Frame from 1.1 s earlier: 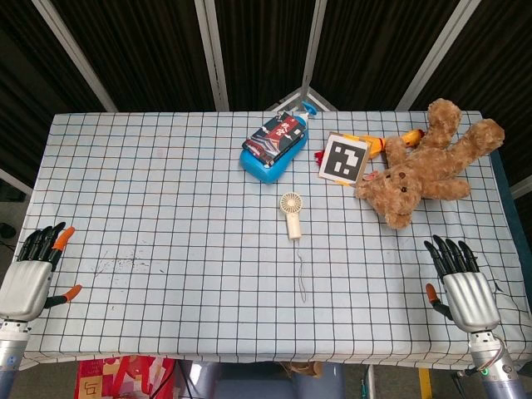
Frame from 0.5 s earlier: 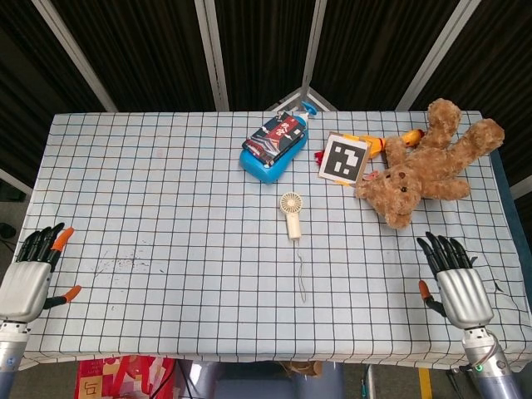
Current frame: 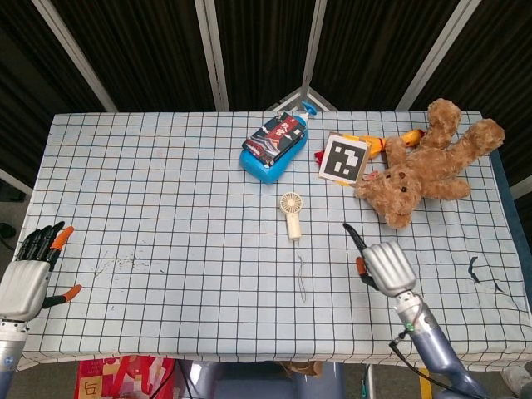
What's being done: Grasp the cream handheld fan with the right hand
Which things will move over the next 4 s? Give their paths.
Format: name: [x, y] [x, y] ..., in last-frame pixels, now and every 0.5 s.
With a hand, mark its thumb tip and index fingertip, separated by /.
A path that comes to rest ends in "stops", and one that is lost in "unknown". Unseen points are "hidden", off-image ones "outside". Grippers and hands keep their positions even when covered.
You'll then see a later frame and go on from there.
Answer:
right robot hand: [359, 259]/[344, 224] [309, 248]/[294, 220] [301, 241]/[288, 213] [302, 241]/[292, 213] [302, 242]/[291, 215] [304, 244]/[293, 215] [302, 246]/[291, 216] [312, 240]/[300, 210] [352, 244]/[341, 208]

